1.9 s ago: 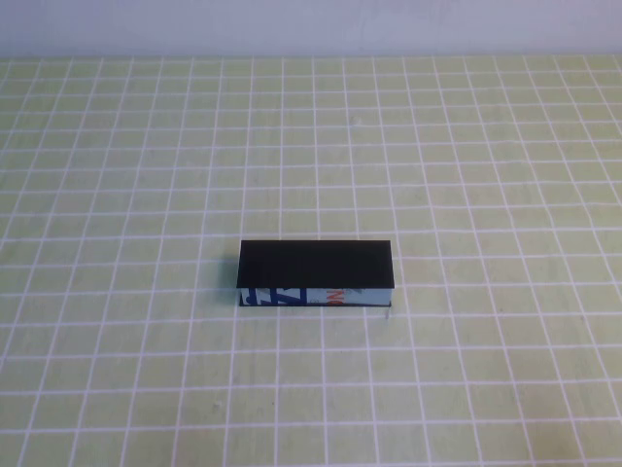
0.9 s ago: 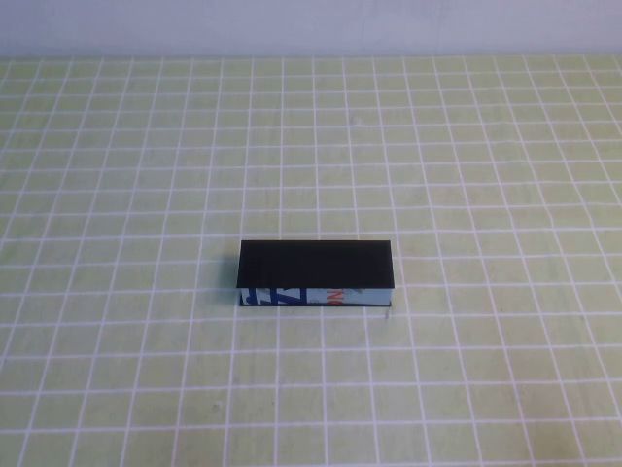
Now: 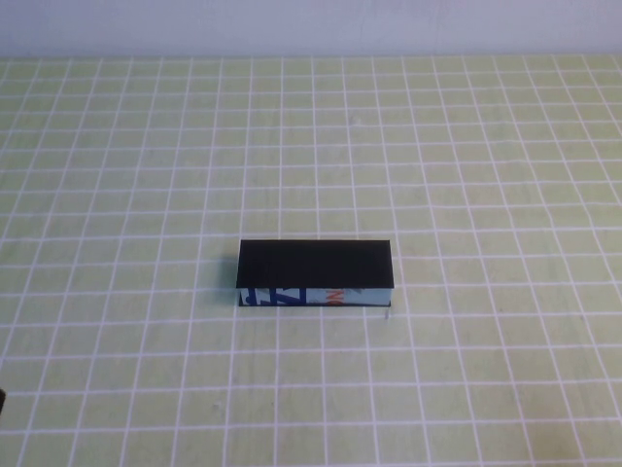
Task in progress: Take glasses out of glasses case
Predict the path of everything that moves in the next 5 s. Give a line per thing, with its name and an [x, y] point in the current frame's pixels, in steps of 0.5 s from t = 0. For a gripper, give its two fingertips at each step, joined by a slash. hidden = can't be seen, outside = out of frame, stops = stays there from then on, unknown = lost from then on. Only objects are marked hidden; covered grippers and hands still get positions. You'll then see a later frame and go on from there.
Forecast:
robot's left gripper: outside [82, 289]/[82, 289] [242, 189]/[242, 189] [269, 228]/[269, 228] [270, 234]/[270, 234] [267, 238]/[267, 238] stops
robot's right gripper: outside outside outside outside outside outside [465, 274]/[465, 274] [317, 307]/[320, 298] [305, 300]/[308, 270] [307, 305]/[309, 275] [309, 299]/[310, 276]

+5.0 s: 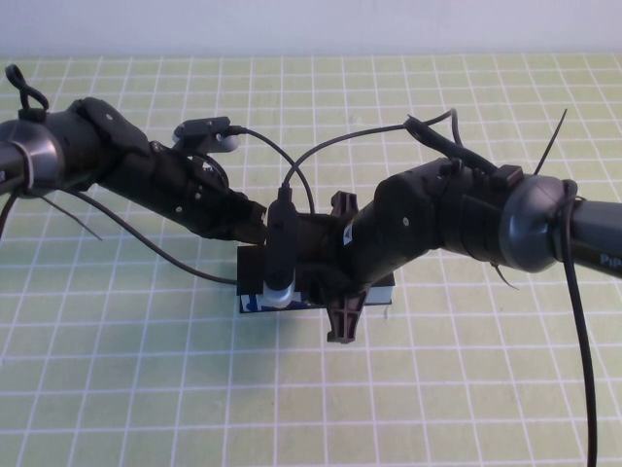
robot's left gripper: [263, 237]/[263, 237] [264, 238]/[264, 238] [256, 202]/[256, 202] [249, 234]/[249, 234] [266, 197]/[266, 197] [274, 240]/[275, 240] [271, 244]/[271, 244] [271, 244]/[271, 244] [271, 244]/[272, 244] [271, 241]/[271, 241] [236, 185]/[236, 185]
robot's right gripper: [309, 299]/[310, 276] [310, 288]/[310, 281] [310, 254]/[310, 253] [309, 241]/[309, 241] [310, 277]/[315, 251] [304, 279]/[310, 253] [307, 302]/[311, 268] [308, 304]/[310, 274] [310, 295]/[310, 276] [308, 280]/[309, 276] [305, 260]/[305, 258]

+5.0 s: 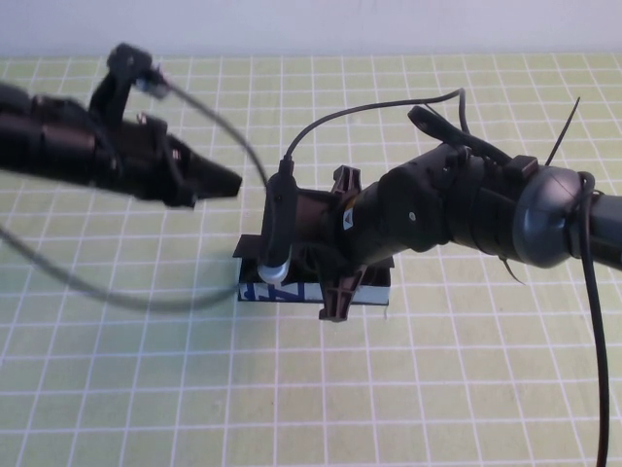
black glasses case with printed side: [314, 270] [316, 269] [319, 268] [317, 269] [315, 270] [315, 270] [315, 270] [315, 268] [315, 266] [315, 260] [318, 242]
robot's left gripper: [236, 185]/[236, 185] [250, 284]/[250, 284] [262, 262]/[262, 262] [262, 256]/[262, 256] [254, 255]/[254, 255] [254, 255]/[254, 255] [255, 255]/[255, 255] [256, 257]/[256, 257] [255, 257]/[255, 257] [255, 257]/[255, 257] [258, 265]/[258, 265]
robot's right gripper: [305, 260]/[305, 258] [305, 258]/[305, 256] [305, 255]/[306, 254] [304, 254]/[304, 253] [297, 252]/[301, 241] [293, 282]/[294, 282] [336, 255]/[337, 255] [317, 281]/[318, 281] [307, 291]/[307, 291] [323, 261]/[323, 261] [322, 210]/[322, 210]

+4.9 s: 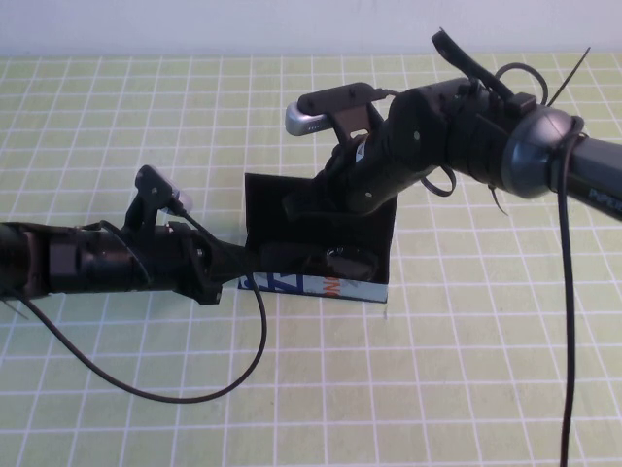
black glasses case with printed side: [318, 239] [317, 253] [319, 238] [319, 238] [319, 239] [319, 239] [319, 240] [321, 240] stops
black-framed glasses: [318, 262] [318, 261] [319, 264] [319, 264] [319, 264] [319, 264] [319, 264] [321, 253] [323, 225] [341, 212] [418, 259]
robot's left gripper: [257, 262]/[257, 262] [259, 268]/[259, 268] [260, 269]/[260, 269] [260, 270]/[260, 270] [260, 270]/[260, 270] [260, 270]/[260, 270] [260, 270]/[260, 270] [263, 267]/[263, 267] [235, 211]/[235, 211] [226, 185]/[226, 185] [215, 162]/[215, 163]
robot's right gripper: [319, 210]/[320, 210] [338, 216]/[339, 216] [310, 221]/[316, 216] [315, 252]/[320, 227] [316, 264]/[319, 237] [313, 263]/[318, 236] [318, 276]/[322, 250] [318, 270]/[321, 256] [319, 260]/[319, 258] [328, 182]/[329, 181] [479, 200]/[481, 200]

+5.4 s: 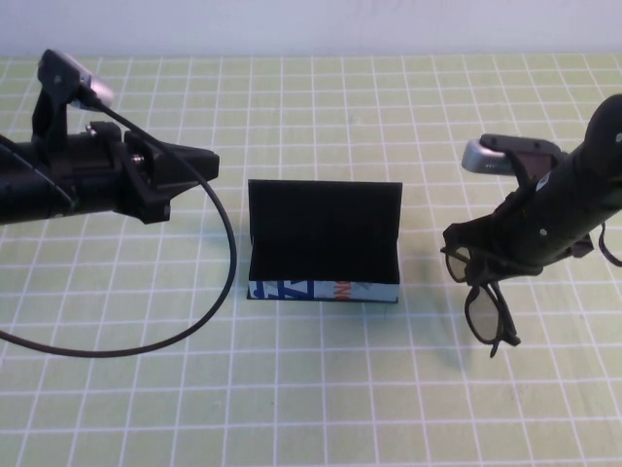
black-framed glasses: [479, 297] [463, 310] stops
robot's left gripper: [215, 164]/[215, 164] [215, 175]/[215, 175] [205, 150]/[205, 150] [102, 162]/[102, 162] [19, 367]/[19, 367] outside outside outside outside outside outside
robot's right gripper: [471, 276]/[473, 276] [457, 288]/[475, 290] [514, 275]/[520, 275] outside outside outside outside outside outside stops

